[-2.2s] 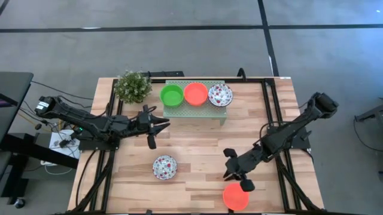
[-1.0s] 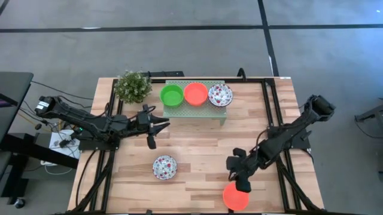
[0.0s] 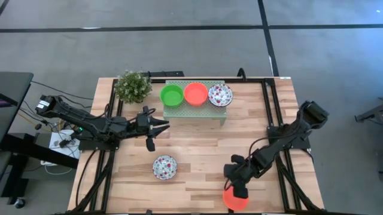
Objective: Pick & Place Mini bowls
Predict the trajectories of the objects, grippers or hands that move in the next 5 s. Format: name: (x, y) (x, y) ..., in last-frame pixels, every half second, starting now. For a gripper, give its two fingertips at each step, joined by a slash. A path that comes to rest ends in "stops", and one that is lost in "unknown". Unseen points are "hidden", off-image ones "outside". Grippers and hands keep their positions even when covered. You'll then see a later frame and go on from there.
orange mini bowl: (236, 196) (235, 197) (230, 189) (218, 166) (205, 138) (199, 119) (195, 102) (195, 88) (196, 86) (197, 91) (197, 93)
robot's right gripper: (230, 185)/(230, 179) (232, 187)/(232, 182) (228, 183)/(228, 183) (215, 154)/(215, 154) (202, 121)/(202, 121) (200, 99)/(200, 99) (198, 95)/(198, 94) (200, 76)/(200, 76) (197, 77)/(197, 77) (201, 80)/(201, 80) (199, 82)/(199, 82)

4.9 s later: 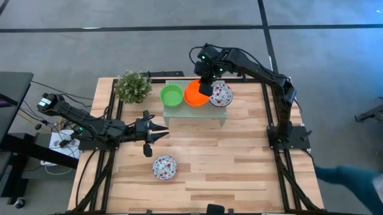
robot's left gripper: (169, 129)/(169, 132) (169, 129)/(169, 132) (169, 129)/(169, 132) (169, 129)/(169, 132) (169, 130)/(169, 133) (168, 139)/(168, 143) (162, 146)/(163, 149) (156, 159)/(157, 161) (156, 156)/(158, 158) (157, 158)/(158, 159) (160, 157)/(160, 157)
robot's right gripper: (200, 83)/(200, 83) (199, 83)/(200, 81) (197, 84)/(198, 80) (200, 83)/(201, 81) (197, 84)/(197, 83) (202, 101)/(202, 101) (211, 132)/(211, 132) (203, 147)/(202, 146) (190, 161)/(186, 155) (179, 169)/(174, 163) (176, 170)/(170, 166)

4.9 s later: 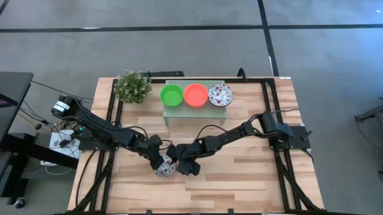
white floral mini bowl: (165, 165) (168, 163) (170, 164) (186, 153) (217, 96) hidden hidden hidden (220, 93) stops
robot's left gripper: (159, 157)/(159, 157) (164, 155)/(165, 156) (168, 152)/(171, 154) (172, 143)/(173, 147) (171, 137)/(172, 141) (172, 137)/(173, 141) (172, 137)/(173, 141) (172, 137)/(173, 141) (172, 137)/(173, 141) (172, 137)/(173, 141) (168, 133)/(169, 138)
robot's right gripper: (176, 170)/(171, 166) (176, 168)/(174, 167) (178, 169)/(177, 168) (193, 160)/(192, 160) (215, 111)/(215, 110) (219, 98)/(219, 98) (220, 102)/(220, 102) (222, 100)/(221, 97) (222, 103)/(221, 98) (225, 105)/(224, 100) (230, 105)/(230, 100)

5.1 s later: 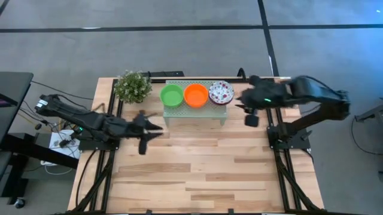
robot's left gripper: (164, 129)/(164, 134) (144, 126)/(143, 131) (146, 131)/(145, 136) stops
robot's right gripper: (235, 105)/(236, 100) (243, 118)/(244, 114) (246, 120)/(246, 115) (243, 121)/(244, 117) (240, 123)/(241, 119) stops

